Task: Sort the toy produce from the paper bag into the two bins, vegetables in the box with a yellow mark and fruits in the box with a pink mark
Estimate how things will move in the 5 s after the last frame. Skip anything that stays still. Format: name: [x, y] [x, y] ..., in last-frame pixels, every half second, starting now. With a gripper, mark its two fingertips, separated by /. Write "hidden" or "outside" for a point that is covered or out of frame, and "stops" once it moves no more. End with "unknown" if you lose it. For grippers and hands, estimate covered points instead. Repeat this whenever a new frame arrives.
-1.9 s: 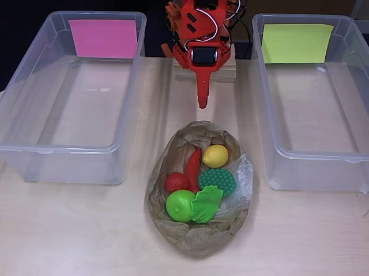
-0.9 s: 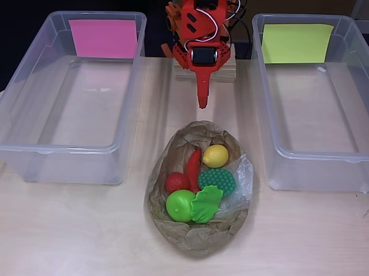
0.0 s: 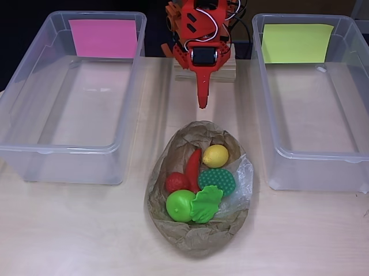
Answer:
yellow toy lemon: [216, 156] [216, 156] [216, 156] [215, 156] [215, 156] [214, 156] [216, 156] [217, 156] [217, 144] [162, 89] [97, 56]
gripper: [202, 107]/[202, 107] [193, 106]/[193, 106] [203, 92]/[203, 92] [213, 110]/[213, 110] [223, 135]/[194, 132] [228, 158]/[194, 143] [231, 159]/[200, 144] [231, 166]/[209, 156] [229, 149]/[214, 147] [193, 98]/[174, 98] [101, 57]/[88, 49]

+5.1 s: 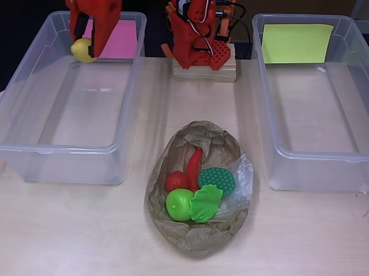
yellow toy lemon: [84, 50] [87, 82] [88, 72] [91, 64] [96, 61] stops
gripper: [93, 55]/[82, 48] [93, 89]/[83, 77] [99, 77]/[68, 54] [112, 65]/[60, 48] [187, 100]/[140, 99] [207, 136]/[167, 135] [208, 160]/[183, 157] [207, 149]/[175, 146] [224, 158]/[195, 159] [213, 163]/[188, 162] [206, 164]/[195, 163]

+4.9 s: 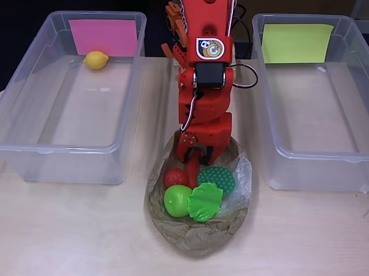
red toy chili pepper: [193, 170] [198, 169] [197, 160] [206, 135] [246, 101] [306, 76] [314, 91] [313, 107] stops
dark green bumpy toy vegetable: [216, 181] [222, 176] [215, 179] [212, 181] stops
gripper: [206, 165]/[190, 163] [205, 160]/[202, 160] [201, 146]/[199, 146] [202, 128]/[200, 128] [243, 88]/[241, 88] [302, 67]/[300, 67] [313, 83]/[311, 83] [320, 81]/[296, 83] [355, 89]/[343, 95] [300, 136]/[288, 142] [228, 192]/[187, 187]

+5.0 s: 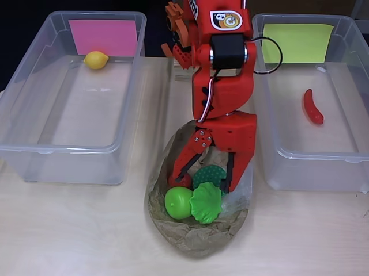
red toy chili pepper: [313, 107] [313, 107] [313, 107] [313, 107] [313, 107] [313, 107] [313, 107] [323, 109] [327, 109] stops
green toy lettuce leaf: [206, 202] [206, 202] [210, 202] [244, 184] [299, 141] [337, 89] [308, 78] [290, 92] [288, 98] stops
gripper: [228, 192]/[187, 187] [230, 198]/[197, 187] [222, 199]/[221, 199] [223, 190]/[223, 190] [306, 139]/[306, 139] [328, 84]/[328, 85] [307, 68]/[307, 68] [297, 71]/[283, 74] [323, 66]/[307, 72] [330, 93]/[327, 95] [258, 144]/[257, 145]

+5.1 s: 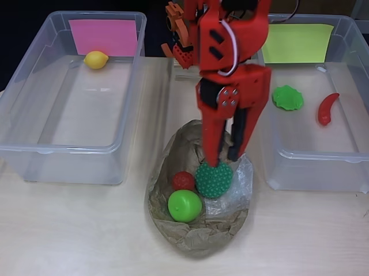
green toy apple: [184, 206] [187, 207] [189, 208] [191, 209] [186, 162] [138, 98] [99, 72] [86, 79] [95, 82] stops
gripper: [236, 159]/[227, 161] [216, 189]/[177, 198] [211, 198]/[172, 206] [203, 204]/[184, 209] [211, 175]/[192, 183] [161, 96]/[139, 97] [94, 68]/[78, 61] [96, 84]/[84, 76] [104, 82]/[82, 68] [78, 57]/[44, 44] [171, 110]/[142, 114]

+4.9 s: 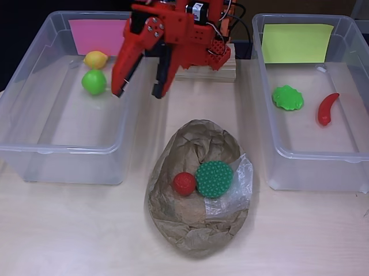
red toy strawberry: [184, 183] [184, 183] [184, 184] [189, 196] [195, 196] [197, 194] [199, 184] [192, 141] [165, 104] [130, 84] [101, 67]
dark green bumpy toy vegetable: [214, 179] [214, 179] [213, 175] [214, 169] [217, 165] stops
gripper: [154, 98]/[122, 97] [200, 149]/[176, 164] [201, 171]/[175, 189] [194, 177]/[172, 192] [207, 178]/[182, 194] [210, 192]/[186, 209] [207, 188]/[193, 198] [208, 159]/[195, 166] [151, 84]/[133, 84] [97, 65]/[85, 60] [114, 81]/[102, 74]

